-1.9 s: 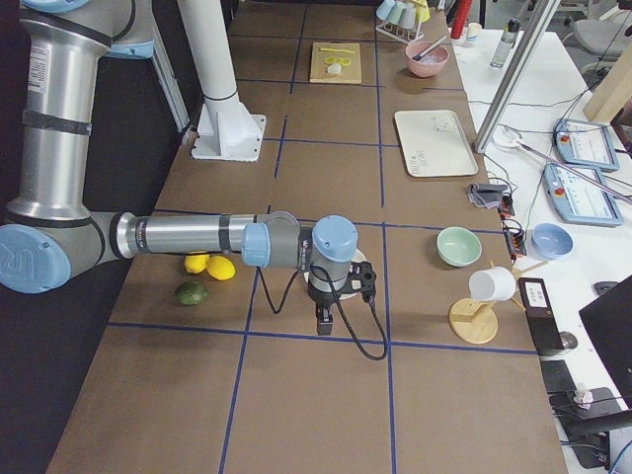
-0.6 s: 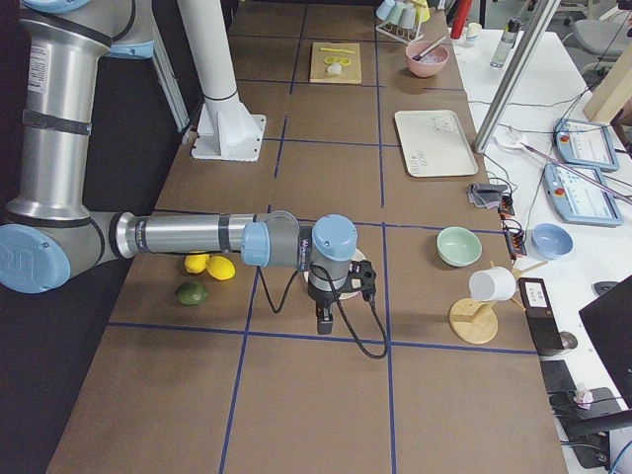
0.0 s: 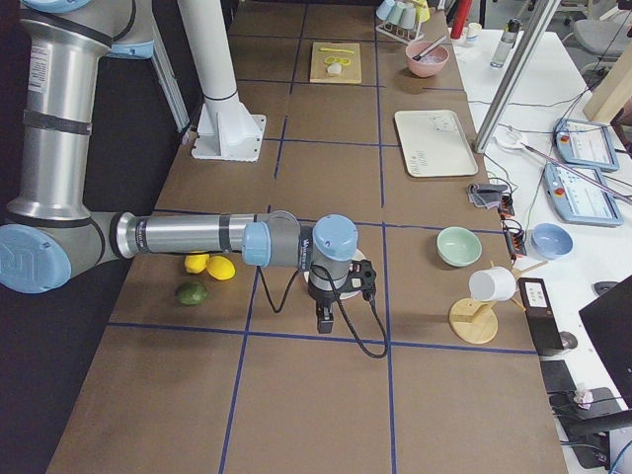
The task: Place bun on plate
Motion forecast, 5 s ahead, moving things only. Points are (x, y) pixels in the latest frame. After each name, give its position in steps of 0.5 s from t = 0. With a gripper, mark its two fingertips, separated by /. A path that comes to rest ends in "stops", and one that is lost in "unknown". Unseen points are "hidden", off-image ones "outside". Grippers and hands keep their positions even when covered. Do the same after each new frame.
round cream plate: (337, 274) (337, 274) (337, 274) (337, 272) (338, 269) (339, 266) (349, 243) (362, 196) (361, 150) (357, 144) (353, 140)
robot's right gripper: (319, 290)/(322, 323) (322, 282)/(326, 314) (330, 282)/(331, 313) (333, 281)/(333, 309) (335, 284)/(334, 310) (335, 293)/(334, 302) (343, 277)/(343, 278) (362, 217)/(362, 218) (356, 168)/(356, 168) (347, 158)/(347, 159) (345, 157)/(345, 158)

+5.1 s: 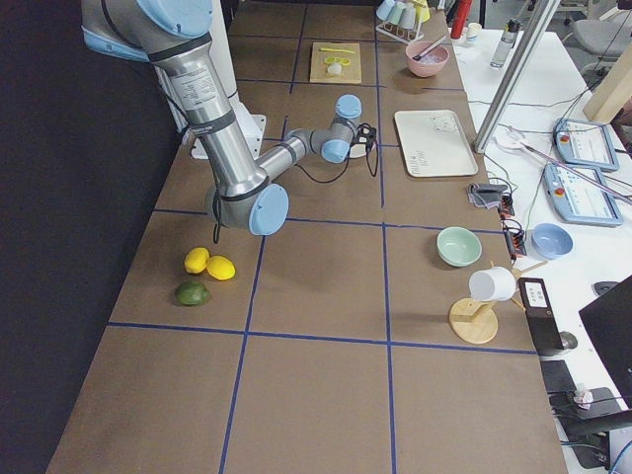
robot's left gripper: outside outside outside (351, 21)/(348, 27) (348, 46)/(344, 55) (341, 56)/(336, 65) (339, 59)/(334, 68) (339, 60)/(334, 69) (338, 61)/(333, 70) (337, 65)/(334, 70) (338, 68)/(337, 70)
robot's right gripper: (345, 156)/(345, 158) (349, 146)/(346, 160) (364, 155)/(356, 176) (360, 197)/(356, 222) (356, 225)/(356, 251) stops

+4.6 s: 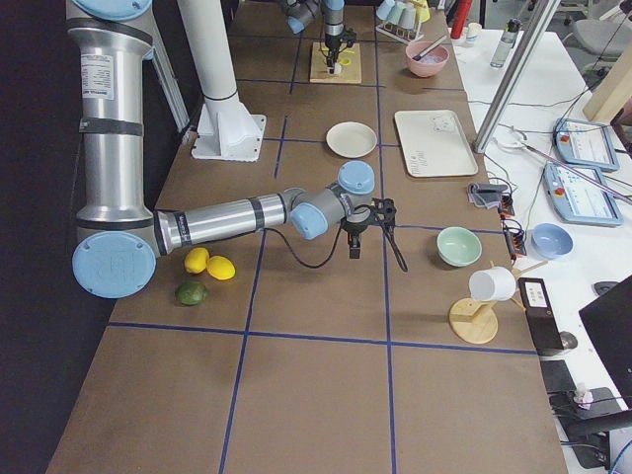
white bun: (334, 69) (338, 81) (342, 92) (347, 111) (350, 134) (350, 139) stops
robot's left gripper: (337, 65)/(334, 70) (340, 70)/(339, 72) (347, 85)/(346, 87) (350, 118)/(350, 121) (351, 134)/(351, 137) (350, 138)/(349, 142) (350, 139)/(349, 144) (351, 132)/(351, 145) (355, 108)/(355, 121) (360, 65)/(356, 77) (370, 16)/(363, 26)
robot's right gripper: (353, 229)/(354, 255) (353, 229)/(354, 255) (353, 229)/(353, 256) (352, 231)/(352, 257) (351, 230)/(352, 256) (350, 230)/(351, 256) (350, 229)/(351, 256) (350, 229)/(351, 256) (350, 230)/(351, 256) (351, 234)/(352, 262) (349, 251)/(352, 280)

